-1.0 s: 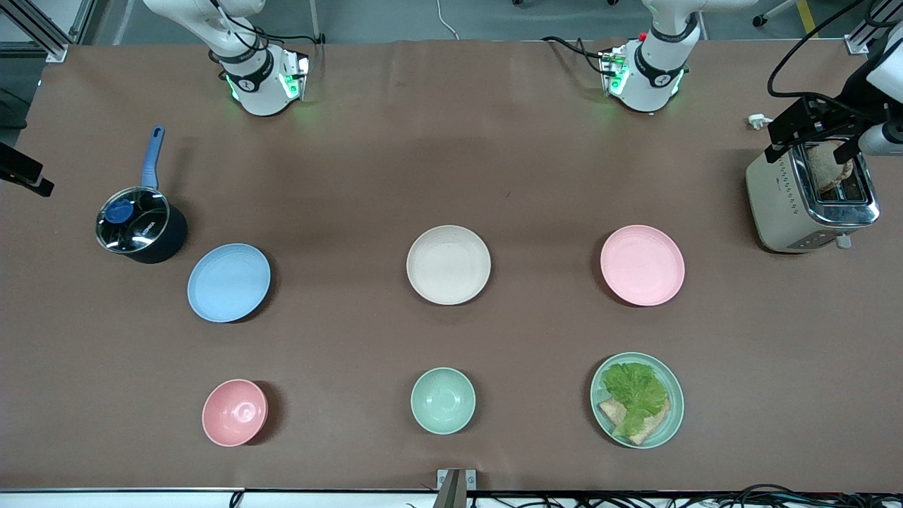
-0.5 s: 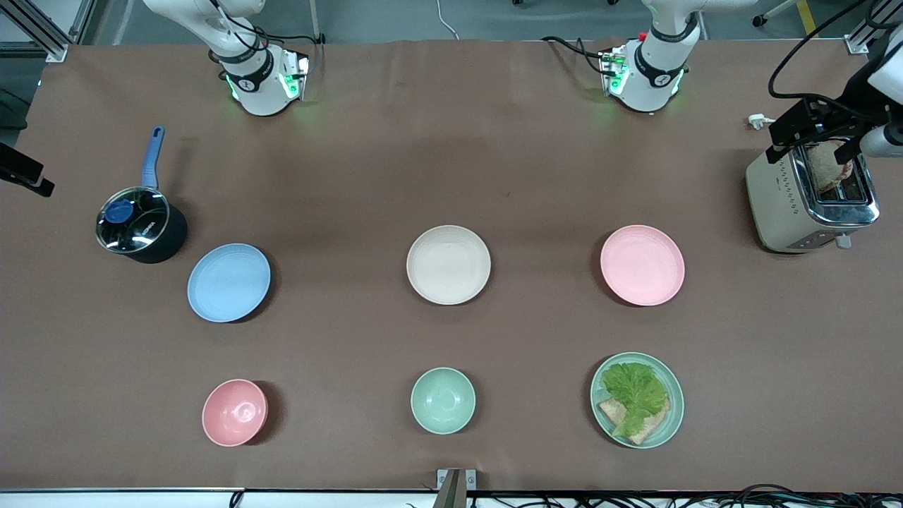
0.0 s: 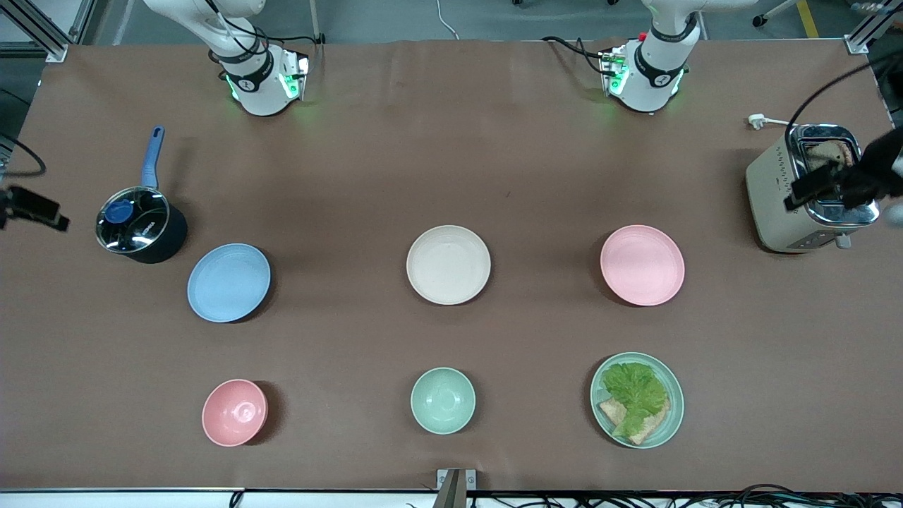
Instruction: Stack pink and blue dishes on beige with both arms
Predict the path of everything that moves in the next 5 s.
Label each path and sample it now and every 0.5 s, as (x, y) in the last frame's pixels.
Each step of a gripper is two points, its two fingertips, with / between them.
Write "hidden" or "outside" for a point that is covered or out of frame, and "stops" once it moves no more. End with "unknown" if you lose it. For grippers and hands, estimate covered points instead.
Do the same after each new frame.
blue plate: (229, 282) (229, 282) (229, 282) (229, 282) (230, 286) (192, 288) (190, 288) (244, 285) (297, 276) (333, 269) (358, 266)
pink plate: (642, 265) (642, 265) (642, 265) (642, 265) (638, 267) (632, 272) (581, 265) (500, 260) (454, 261) stops
robot's left gripper: (789, 205)/(842, 203) (724, 268)/(767, 267) (690, 273)/(724, 270) (670, 271)/(696, 270) (663, 272)/(672, 271) (667, 273)/(671, 273) (633, 268)/(635, 268) (529, 266)/(531, 266) (488, 255)/(490, 255) (486, 256)/(488, 255) (478, 263)/(492, 262)
robot's right gripper: (8, 223)/(65, 225) (113, 291)/(148, 290) (150, 294)/(176, 291) (183, 284)/(202, 283) (199, 282)/(202, 282) (155, 286)/(156, 287) (127, 285)/(128, 285) (205, 285)/(206, 285) (253, 277)/(254, 277) (296, 272)/(298, 272) (315, 269)/(317, 269)

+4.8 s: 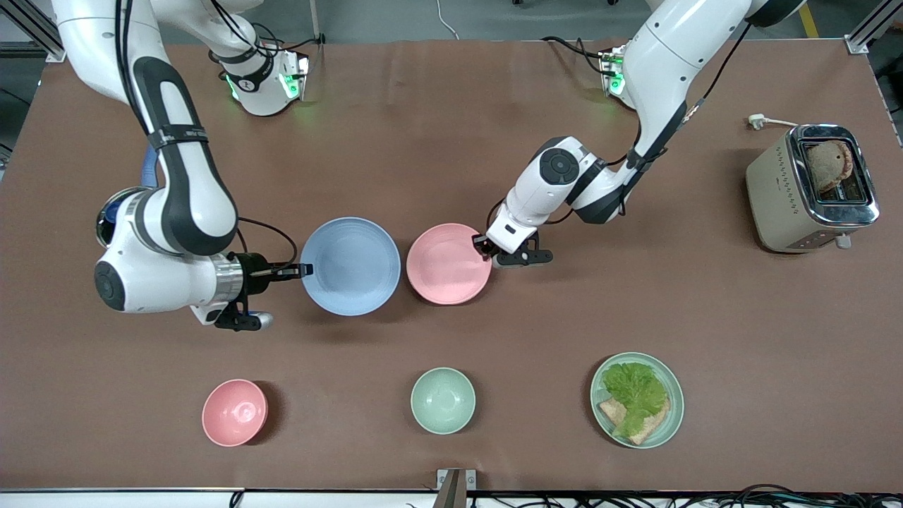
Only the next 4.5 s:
blue plate: (350, 265) (376, 267) (430, 259) (443, 253) (446, 255) (447, 259) stops
robot's left gripper: (483, 258)/(488, 258) (495, 270)/(528, 267) (607, 267)/(654, 265) (738, 219)/(798, 222) (812, 149)/(883, 151) (812, 157)/(883, 159) (819, 154)/(886, 154) (813, 155)/(879, 157) (798, 159)/(863, 162) (796, 159)/(862, 161)
robot's right gripper: (310, 268)/(312, 268) (334, 267)/(336, 267) (390, 255)/(392, 255) (405, 248)/(407, 248) (403, 247)/(414, 248) (308, 262)/(349, 269) (164, 260)/(209, 276) (15, 228)/(64, 240) outside/(35, 177) outside/(43, 164)

